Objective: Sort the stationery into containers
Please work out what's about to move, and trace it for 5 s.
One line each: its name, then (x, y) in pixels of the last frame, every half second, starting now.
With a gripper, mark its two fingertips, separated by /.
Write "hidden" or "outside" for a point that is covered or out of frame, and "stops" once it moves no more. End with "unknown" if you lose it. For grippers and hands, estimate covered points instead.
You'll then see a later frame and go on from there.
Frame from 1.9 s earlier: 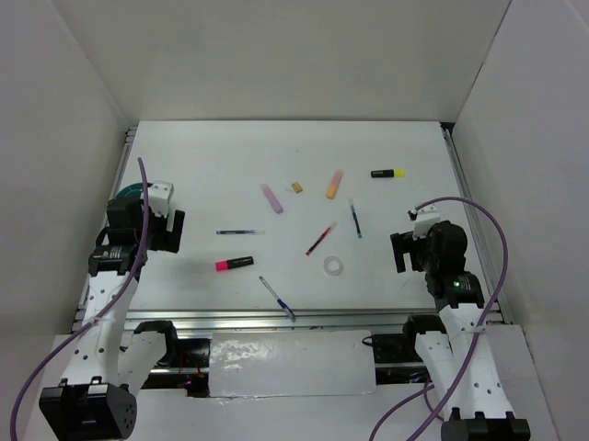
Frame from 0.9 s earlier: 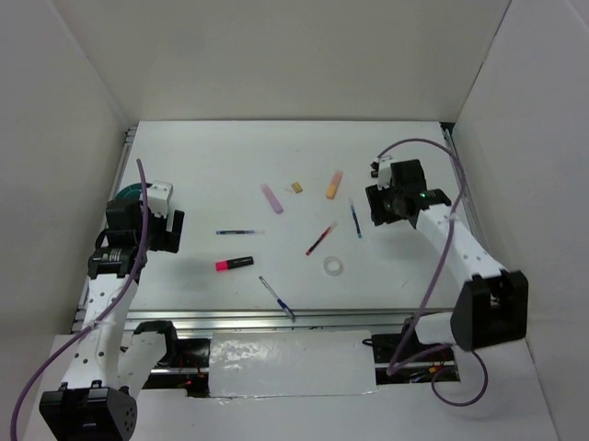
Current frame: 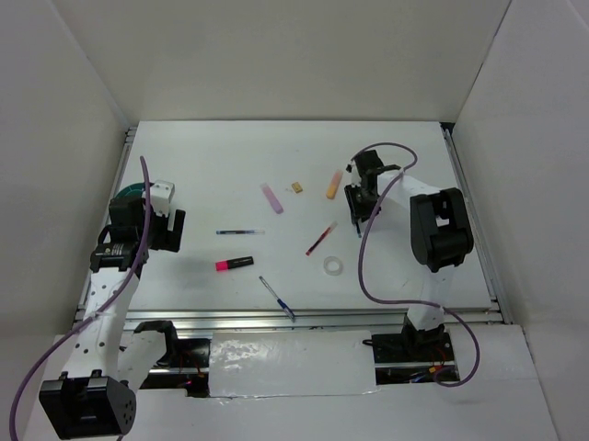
light blue gel pen: (355, 218) (353, 219) (345, 219) (344, 220) (345, 220) (346, 220) (321, 212) (299, 226) (288, 227) (281, 225) (202, 186)
robot's left gripper: (146, 227)/(177, 234) (147, 227)/(177, 234) (149, 201)/(181, 208) (160, 195)/(190, 201) (163, 200)/(193, 206) (168, 203)/(197, 209) (209, 195)/(228, 203) (253, 205)/(265, 210) (261, 206)/(271, 207) (267, 204)/(269, 204) (193, 169)/(196, 169)
robot's right gripper: (353, 222)/(361, 220) (351, 216)/(351, 216) (351, 198)/(351, 198) (344, 226)/(354, 222) (347, 232)/(355, 229) (351, 230)/(351, 230) (331, 218)/(331, 218) (307, 240)/(307, 240) (296, 238)/(296, 238) (288, 236)/(288, 235) (303, 210)/(318, 201)

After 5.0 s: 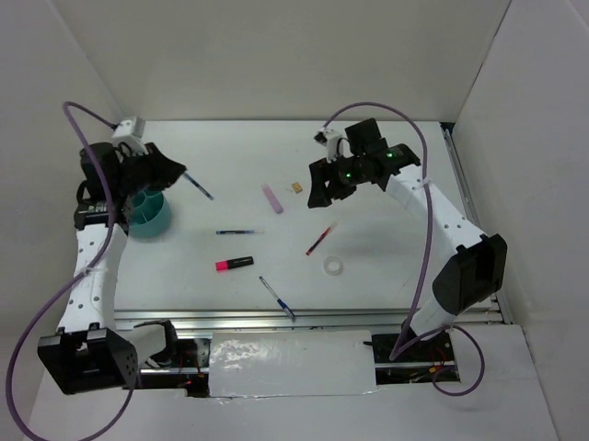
light blue gel pen: (195, 183) (129, 175) (124, 182) (129, 191) (128, 196) (128, 200) hidden (128, 200) stops
blue and white ballpoint pen: (277, 298) (277, 298) (277, 298) (277, 298) (277, 298) (278, 299) (290, 272) (295, 225) (288, 236) (278, 243) (274, 251)
robot's left gripper: (181, 166)/(184, 166) (103, 157)/(106, 157) (114, 164)/(117, 164) (121, 182)/(140, 180) (112, 173)/(138, 171) (122, 167)/(149, 169) (206, 177)/(222, 199) (278, 238)/(271, 262) (297, 243)/(285, 263) (300, 262)/(293, 268) (299, 264)/(297, 266)
robot's right gripper: (307, 206)/(323, 197) (316, 215)/(333, 207) (316, 218)/(332, 211) (284, 255)/(296, 243) (260, 289)/(268, 278) (267, 283)/(269, 280) (280, 246)/(280, 246) (286, 209)/(286, 209) (276, 221)/(276, 221) (270, 227)/(270, 227) (264, 226)/(279, 223)

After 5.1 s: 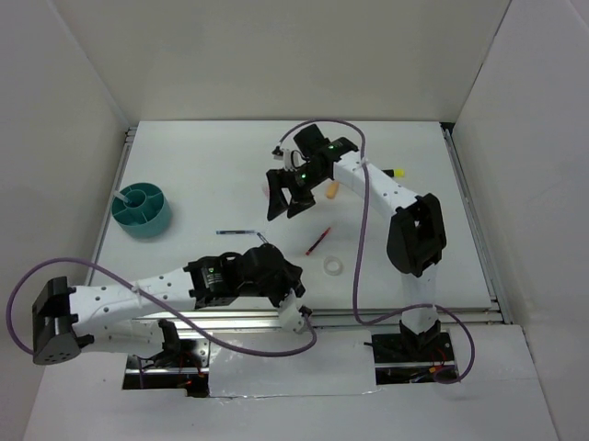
blue and white ballpoint pen: (273, 254) (219, 176) (147, 168) (130, 176) (134, 185) (134, 192) stops
robot's left gripper: (301, 271)/(300, 273) (238, 149)/(240, 151) (128, 129)/(131, 129) (127, 147)/(130, 147) (126, 160)/(134, 160) (173, 117)/(183, 128) (248, 209)/(248, 224) (253, 227)/(250, 237) (256, 235)/(255, 242) (251, 236)/(251, 239) (257, 237)/(257, 241)
robot's right gripper: (269, 218)/(288, 216) (323, 177)/(344, 178) (321, 184)/(341, 185) (319, 188)/(337, 189) (318, 189)/(336, 190) (319, 191)/(337, 192) (344, 199)/(364, 201) (364, 200)/(385, 203) stops

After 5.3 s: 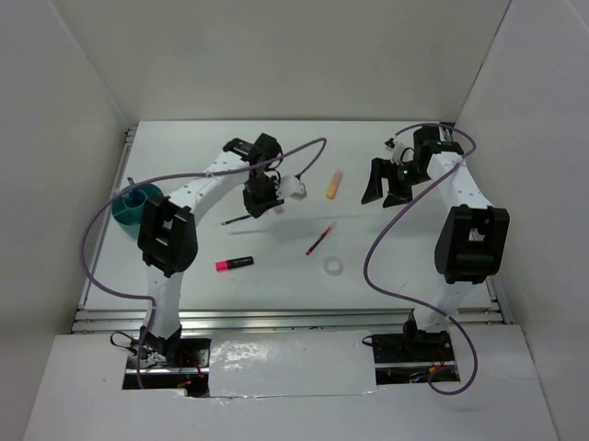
dark blue pen with clear cap: (245, 217) (137, 171) (129, 184) (131, 190) (137, 194) hidden (143, 198) (143, 198) (143, 198) (143, 198) hidden
red pen: (321, 238) (321, 238) (321, 238) (321, 238) (321, 238) (321, 238) (321, 238) (321, 238) (320, 237) (304, 224) (241, 175)
robot's left gripper: (257, 213)/(258, 217) (140, 149)/(144, 150) (118, 164)/(122, 164) (122, 172)/(126, 173) (117, 173)/(128, 175) (202, 171)/(210, 179) (311, 193)/(317, 201) (315, 221)/(324, 230) (320, 229)/(327, 237) (320, 234)/(321, 235) (247, 176)/(248, 177)
robot's right gripper: (363, 202)/(382, 206) (356, 203)/(376, 206) (351, 205)/(371, 207) (350, 205)/(370, 207) (346, 205)/(366, 208) (342, 213)/(362, 216) (374, 208)/(394, 216) (396, 207)/(415, 218) (395, 209)/(414, 220) (394, 208)/(412, 219) (374, 205)/(393, 212)

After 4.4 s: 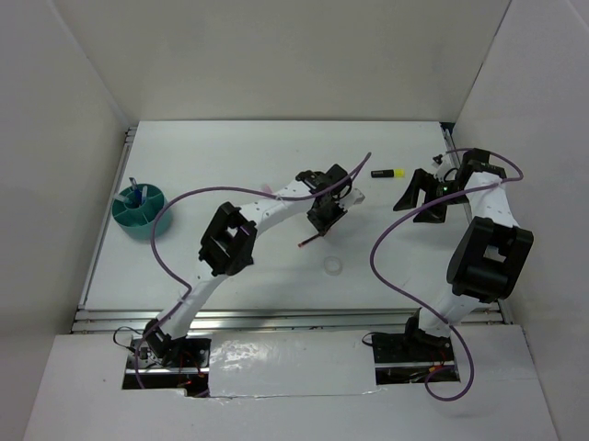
red pen: (318, 235) (254, 185) (163, 175) (131, 175) (124, 178) (129, 186) hidden (132, 199) hidden hidden hidden
robot's left gripper: (321, 234)/(322, 235) (270, 204)/(272, 204) (160, 164)/(163, 164) (121, 171)/(123, 171) (122, 175)/(124, 175) (127, 182)/(129, 182) (116, 188)/(133, 187) (111, 134)/(137, 140) (172, 179)/(202, 184) (168, 186)/(199, 188) (165, 191)/(196, 194)
robot's right gripper: (395, 209)/(413, 219) (376, 206)/(395, 214) (366, 201)/(386, 207) (363, 202)/(382, 208) (361, 204)/(380, 210) (361, 206)/(380, 212) (360, 207)/(380, 213) (361, 207)/(381, 212) (337, 178)/(362, 180) (329, 176)/(352, 179) (323, 182)/(344, 184)

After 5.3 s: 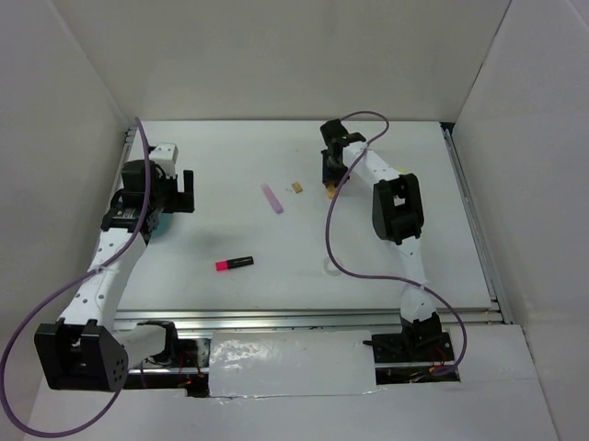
orange highlighter: (330, 184) (324, 207) (304, 230) (294, 242) hidden hidden hidden hidden hidden hidden hidden
robot's left gripper: (160, 193)/(192, 196) (209, 198)/(230, 220) (269, 206)/(269, 238) (301, 249)/(289, 272) (307, 247)/(298, 263) (302, 245)/(293, 262) (296, 244)/(286, 262) (296, 246)/(286, 262) (297, 251)/(292, 260) (295, 253)/(292, 260) (203, 171)/(209, 176)
robot's right gripper: (328, 186)/(335, 187) (320, 211)/(326, 211) (299, 240)/(305, 241) (287, 245)/(293, 248) (281, 249)/(287, 251) (281, 246)/(287, 249) (284, 246)/(290, 248) (285, 247)/(290, 250) (285, 248)/(291, 251) (284, 238)/(300, 247) (332, 194)/(346, 208)

